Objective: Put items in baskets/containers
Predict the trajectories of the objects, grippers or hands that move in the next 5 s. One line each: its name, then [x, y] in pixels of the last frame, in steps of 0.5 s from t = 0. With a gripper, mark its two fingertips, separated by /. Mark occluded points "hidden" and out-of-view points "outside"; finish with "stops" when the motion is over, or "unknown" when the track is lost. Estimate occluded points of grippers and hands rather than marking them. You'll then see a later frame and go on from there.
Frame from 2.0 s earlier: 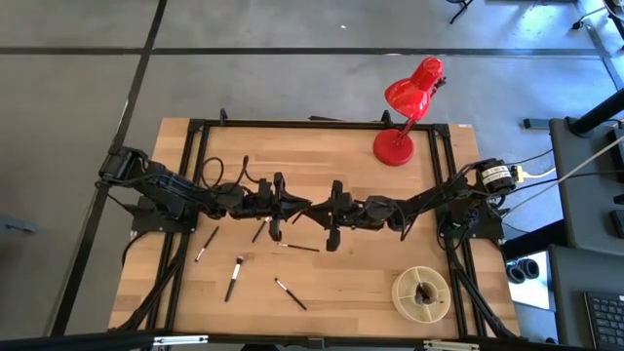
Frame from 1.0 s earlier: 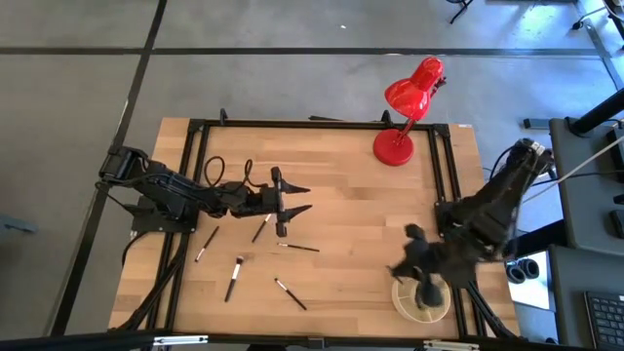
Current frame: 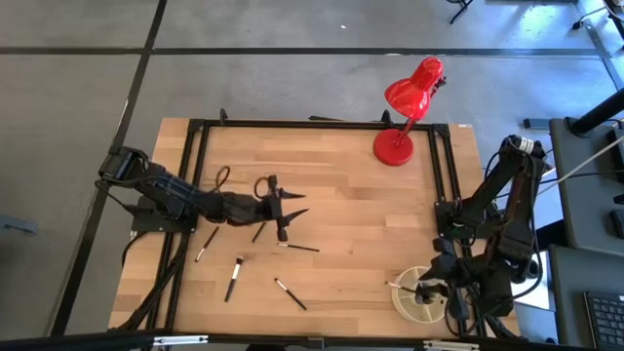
slim makeup brush: [405, 289] [379, 282] [359, 277] [359, 277] [359, 277] hidden hidden hidden hidden hidden [398, 274]
robot's left gripper: [306, 198]/[308, 210] [292, 235]/[290, 245] [294, 208]/[297, 218] [294, 202]/[298, 212] [296, 200]/[299, 210] stops
robot's right gripper: [421, 290]/[419, 281] [399, 262]/[399, 254] [349, 267]/[351, 260] [337, 271]/[338, 265] [339, 277]/[340, 272] [335, 271]/[335, 271] [337, 265]/[337, 265] [337, 270]/[339, 260] [337, 261]/[337, 260] [344, 255]/[344, 254] [386, 263]/[386, 263]

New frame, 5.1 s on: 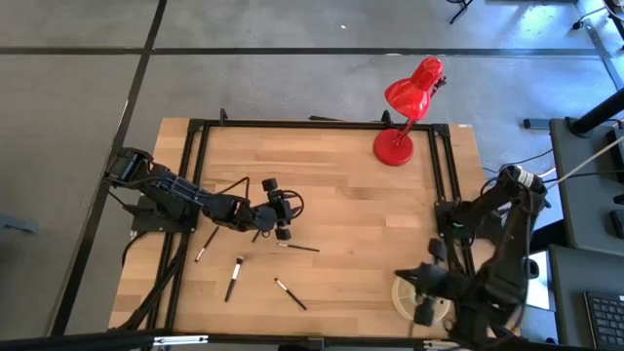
slim makeup brush: [398, 274] [401, 284] [366, 279] [361, 253] [369, 240] [369, 240] [368, 244] [374, 252] [404, 268] [418, 279] [423, 284]
robot's right gripper: [393, 270]/[393, 270] [399, 284]/[399, 283] [396, 281]/[398, 274] [356, 251]/[359, 246] [344, 233]/[346, 228] [351, 229]/[353, 224] [352, 229]/[353, 229] [357, 235]/[358, 235] [393, 255]/[393, 255] [412, 274]/[412, 274] [420, 282]/[420, 282]

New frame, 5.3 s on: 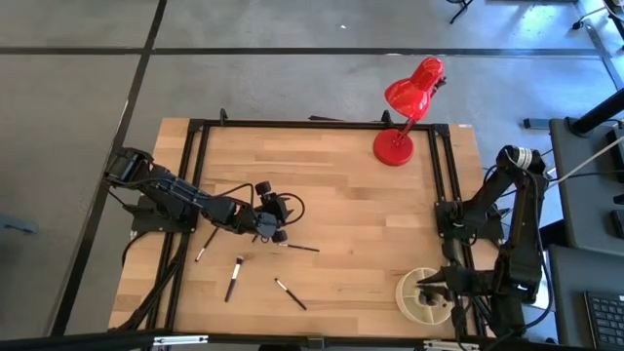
black and silver makeup brush: [261, 228] [261, 228] [261, 228] [261, 228] [267, 227] [282, 225] [297, 223] [300, 228] [301, 230] [313, 232] [361, 248]
robot's left gripper: [290, 199]/[293, 209] [292, 199]/[295, 209] [292, 203]/[294, 211] [271, 207]/[274, 213] [268, 205]/[272, 212] [274, 210]/[275, 210] [304, 215]/[305, 215] [306, 220]/[306, 221] [312, 221]/[312, 222] [311, 219]/[312, 223] [311, 229]/[311, 242]
robot's right gripper: [418, 286]/[418, 284] [401, 273]/[402, 264] [330, 250]/[332, 243] [316, 235]/[318, 229] [316, 238]/[318, 232] [316, 240]/[318, 233] [318, 242]/[320, 234] [308, 238]/[308, 221] [296, 231]/[296, 223] [306, 229]/[306, 228] [358, 250]/[358, 249]

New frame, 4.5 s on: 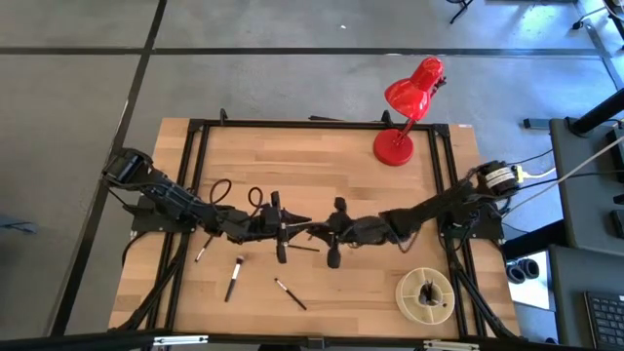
black and silver makeup brush: [313, 232] [361, 248] [403, 270] [420, 282] stops
robot's left gripper: [311, 219]/[312, 223] [311, 229]/[311, 242] [311, 228]/[310, 239] [311, 228]/[310, 239] [309, 231]/[308, 241] [287, 239]/[286, 247] [279, 238]/[278, 246] [279, 238]/[278, 244] [278, 239]/[277, 245] [278, 240]/[277, 246] [282, 242]/[282, 243]
robot's right gripper: [306, 229]/[306, 228] [358, 250]/[358, 249] [400, 272]/[400, 270] [421, 287]/[422, 284] [411, 288]/[413, 277] [371, 238]/[376, 229] [355, 236]/[360, 226] stops

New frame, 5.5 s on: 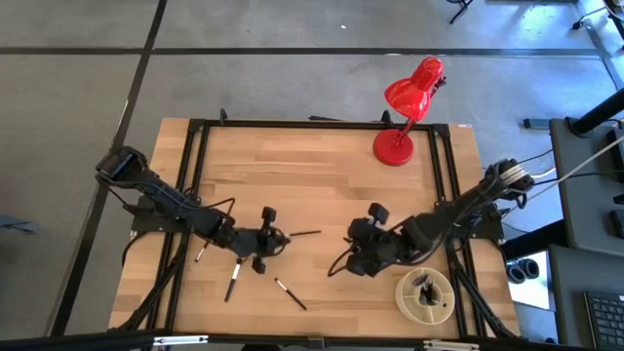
thin black makeup brush: [300, 233] [299, 232] [298, 230] [297, 227] [297, 227] [297, 227] [297, 229] [297, 237] [302, 259] [308, 260] [318, 259]
robot's left gripper: [291, 241]/[291, 241] [282, 228]/[281, 234] [282, 231]/[281, 234] [281, 225]/[282, 231] [275, 235]/[277, 243] [278, 233]/[280, 240] [278, 237]/[279, 241] [278, 240]/[278, 240] [285, 256]/[285, 256] [297, 260]/[297, 260] [298, 257]/[298, 257]
robot's right gripper: [345, 237]/[349, 228] [336, 244]/[340, 235] [337, 248]/[341, 239] [339, 251]/[342, 242] [338, 246]/[341, 236] [337, 244]/[341, 235] [337, 244]/[341, 235] [337, 244]/[340, 235] [308, 260]/[308, 248] [304, 266]/[306, 255] [305, 266]/[305, 265]

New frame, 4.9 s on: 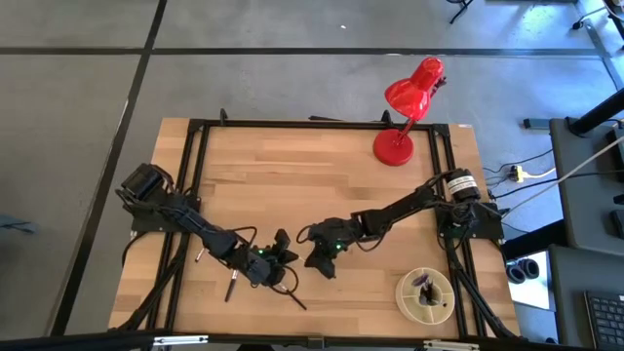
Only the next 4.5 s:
thin black makeup brush: [313, 260] [338, 255] [364, 250] [416, 288] [415, 290] [422, 290] stops
dark-tipped makeup brush: [291, 293] [291, 293] [291, 293] [291, 293] [291, 293] [291, 293] [291, 293] [291, 293] [293, 289] [313, 278]
robot's left gripper: [298, 258]/[298, 258] [299, 242]/[299, 246] [298, 237]/[298, 247] [297, 237]/[297, 246] [297, 238]/[297, 248] [297, 240]/[297, 249] [283, 270]/[279, 279] [276, 274]/[272, 282] [277, 280]/[276, 281] [299, 263]/[299, 263]
robot's right gripper: [305, 267]/[305, 264] [304, 254]/[305, 253] [360, 247]/[361, 245] [411, 290]/[411, 288] [414, 295]/[414, 293] [420, 300]/[419, 295] [417, 275]/[416, 266] [395, 255]/[396, 247] [389, 251]/[390, 244] [361, 245]/[363, 237]

